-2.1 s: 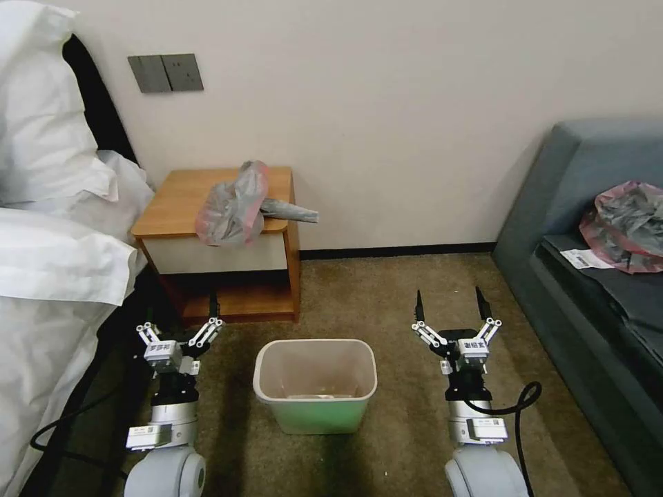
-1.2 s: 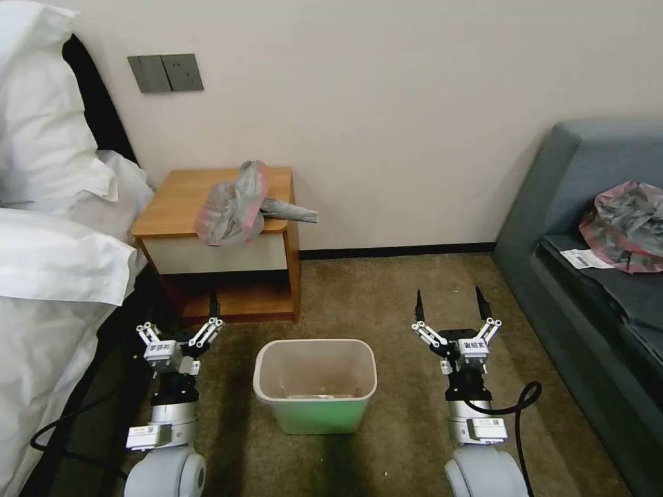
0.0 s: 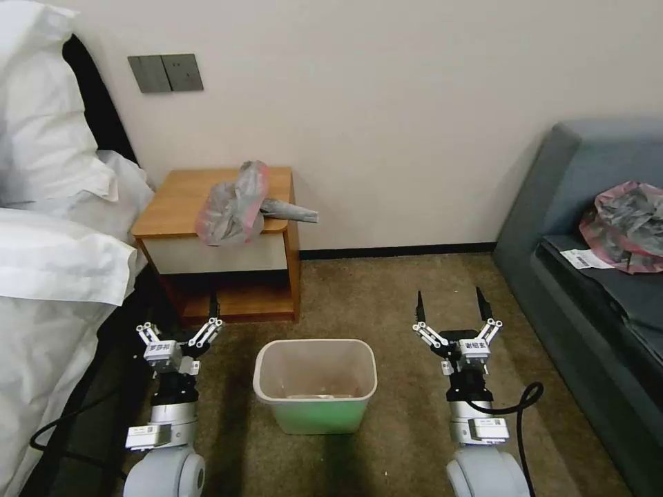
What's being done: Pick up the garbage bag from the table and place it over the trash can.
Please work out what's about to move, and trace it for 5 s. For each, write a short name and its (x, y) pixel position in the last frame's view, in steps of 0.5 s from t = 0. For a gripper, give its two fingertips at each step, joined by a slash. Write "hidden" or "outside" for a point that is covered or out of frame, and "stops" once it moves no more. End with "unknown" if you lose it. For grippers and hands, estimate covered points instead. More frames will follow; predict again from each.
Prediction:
gray garbage bag with pink rim: (243, 207) (243, 207) (243, 207) (243, 207) (243, 207) (243, 207) (243, 207) (242, 212) (240, 226) (237, 239) (253, 325)
robot's left gripper: (158, 292)/(213, 288) (171, 309)/(221, 309) (173, 311)/(223, 310) (174, 321)/(223, 317) (180, 329)/(227, 322) (186, 334)/(233, 327) (182, 336)/(230, 330) (181, 336)/(228, 330) (180, 336)/(228, 330) (164, 333)/(212, 328) (122, 320)/(172, 309)
robot's right gripper: (478, 292)/(422, 295) (487, 305)/(432, 311) (416, 249)/(367, 272) (352, 217)/(327, 249) (311, 210)/(302, 241) (311, 195)/(304, 227) (306, 205)/(301, 226) (302, 212)/(301, 216) (302, 209)/(302, 209) (307, 225)/(307, 225) (307, 298)/(306, 298)

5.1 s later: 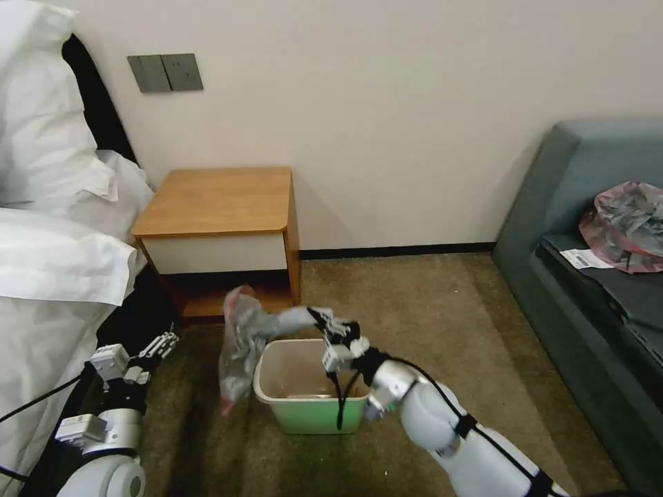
gray garbage bag with pink rim: (256, 342) (261, 386) (263, 386) (266, 385) (269, 384) (276, 381) (282, 378) stops
robot's left gripper: (120, 320)/(169, 308) (130, 321)/(179, 310) (137, 322)/(186, 312) (143, 322)/(191, 312) (146, 320)/(195, 311) (147, 317)/(196, 309) (187, 292)/(229, 278) (249, 328)/(288, 319) (238, 357)/(275, 347) (242, 366)/(279, 357) (243, 365)/(278, 356)
robot's right gripper: (312, 315)/(312, 315) (328, 349)/(328, 349) (335, 351)/(332, 357) (350, 334)/(337, 364) (369, 319)/(354, 364) (408, 292)/(385, 333) (412, 266)/(370, 295) (400, 273)/(358, 302) (394, 280)/(353, 312) (388, 284)/(348, 318) (386, 289)/(346, 324)

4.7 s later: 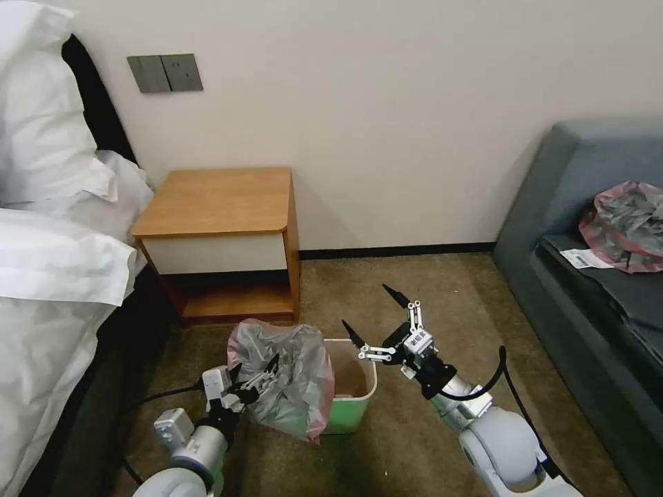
gray garbage bag with pink rim: (284, 378) (286, 378) (288, 378) (285, 376) (282, 377) (271, 371) (258, 356) (251, 335) (248, 327) stops
green plastic trash can: (315, 385) (315, 385) (315, 385) (315, 385) (313, 384) (305, 368) (296, 342) (294, 318) (293, 308) stops
robot's left gripper: (240, 365)/(277, 354) (242, 363)/(278, 354) (246, 365)/(281, 356) (248, 367)/(276, 360) (263, 368)/(272, 365) (258, 365)/(261, 364) (228, 316)/(232, 315) (218, 300)/(222, 299) stops
robot's right gripper: (385, 288)/(346, 323) (386, 289)/(346, 324) (382, 291)/(342, 328) (383, 293)/(342, 331) (383, 293)/(342, 331) (387, 285)/(343, 320) (359, 284)/(308, 309) (316, 309)/(274, 322) (318, 298)/(279, 307) (300, 300)/(266, 307) (286, 299)/(273, 302)

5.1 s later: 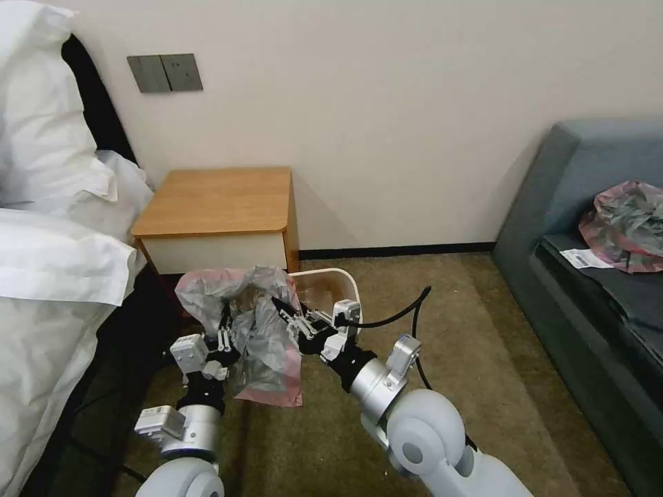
gray garbage bag with pink rim: (249, 330) (250, 332) (260, 325) (269, 318) (271, 318) (271, 319) (273, 319) (277, 316) (281, 314) (277, 297) (272, 294)
robot's left gripper: (222, 305)/(226, 304) (221, 309)/(226, 308) (221, 310)/(225, 309) (220, 310)/(224, 309) (220, 305)/(224, 304) (217, 304)/(222, 303) (217, 305)/(221, 304) (222, 306)/(226, 305) (221, 303)/(225, 303) (216, 288)/(221, 288) (206, 284)/(211, 283)
robot's right gripper: (284, 298)/(276, 300) (283, 295)/(283, 295) (302, 277)/(302, 277) (323, 264)/(323, 264) (341, 259)/(341, 259) (341, 263)/(330, 267) (342, 270)/(308, 288) (365, 261)/(328, 284) (385, 245)/(350, 260) (392, 252)/(359, 257) (393, 258)/(358, 266)

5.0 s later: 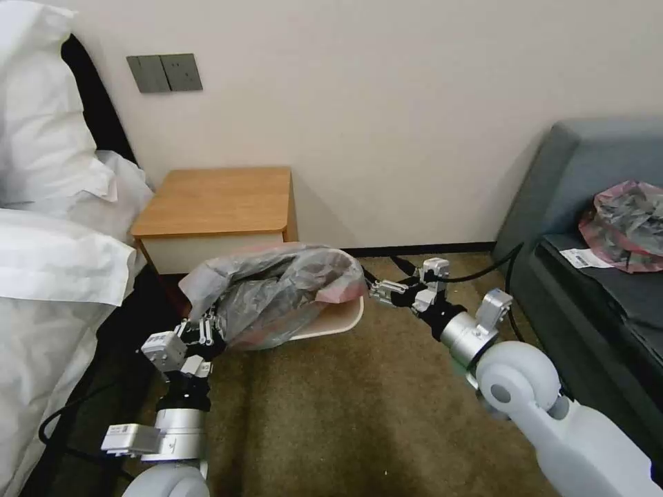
gray garbage bag with pink rim: (272, 294) (259, 294) (253, 295) (254, 295) (261, 294) (260, 292) (259, 292) (260, 293) (260, 291) (258, 289) (255, 286)
green plastic trash can: (288, 300) (275, 296) (269, 295) (270, 295) (277, 294) (276, 292) (276, 292) (277, 293) (275, 292) (271, 289) (266, 285)
robot's left gripper: (206, 284)/(211, 283) (198, 293)/(202, 291) (193, 299)/(197, 297) (203, 296)/(206, 294) (204, 292)/(207, 291) (201, 289)/(205, 287) (202, 289)/(206, 288) (202, 291)/(206, 289) (202, 291)/(206, 290) (197, 290)/(201, 288) (186, 290)/(190, 288)
robot's right gripper: (393, 258)/(358, 266) (385, 259)/(346, 275) (377, 255)/(334, 265) (337, 287)/(305, 274) (318, 296)/(286, 285) (328, 293)/(296, 281) (331, 295)/(300, 282) (327, 285)/(307, 277) (321, 278)/(319, 278) (322, 280)/(322, 280) (327, 283)/(327, 283)

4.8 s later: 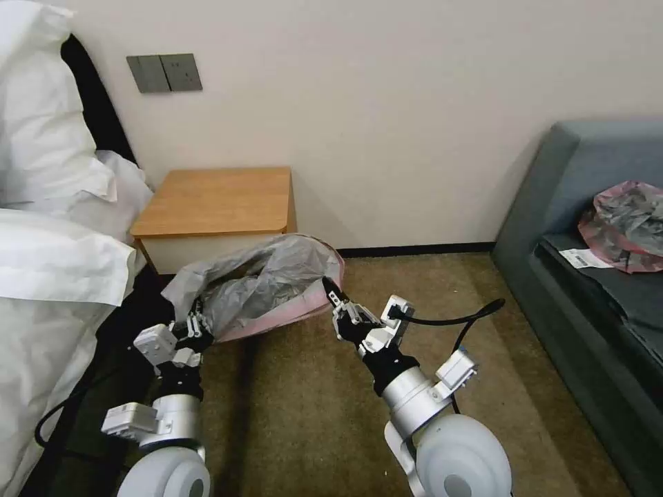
gray garbage bag with pink rim: (256, 287) (253, 284) (259, 281) (264, 279) (267, 278) (271, 280) (278, 280) (280, 285) (278, 285) (272, 286) (268, 293)
green plastic trash can: (267, 287) (263, 282) (266, 281) (271, 279) (275, 280) (280, 282) (282, 282) (285, 286) (283, 286) (276, 287) (272, 295)
robot's left gripper: (190, 289)/(194, 287) (184, 291)/(188, 289) (184, 292)/(187, 290) (199, 292)/(202, 290) (207, 298)/(210, 295) (216, 306)/(219, 303) (215, 303)/(217, 300) (216, 305)/(219, 303) (216, 306)/(219, 304) (206, 296)/(209, 294) (200, 299)/(204, 297)
robot's right gripper: (326, 282)/(326, 282) (329, 285)/(328, 284) (336, 288)/(336, 288) (342, 287)/(342, 287) (346, 285)/(346, 285) (351, 287)/(351, 287) (359, 283)/(358, 283) (362, 283)/(362, 283) (363, 284)/(363, 284) (371, 284)/(346, 293) (411, 256)/(355, 280)

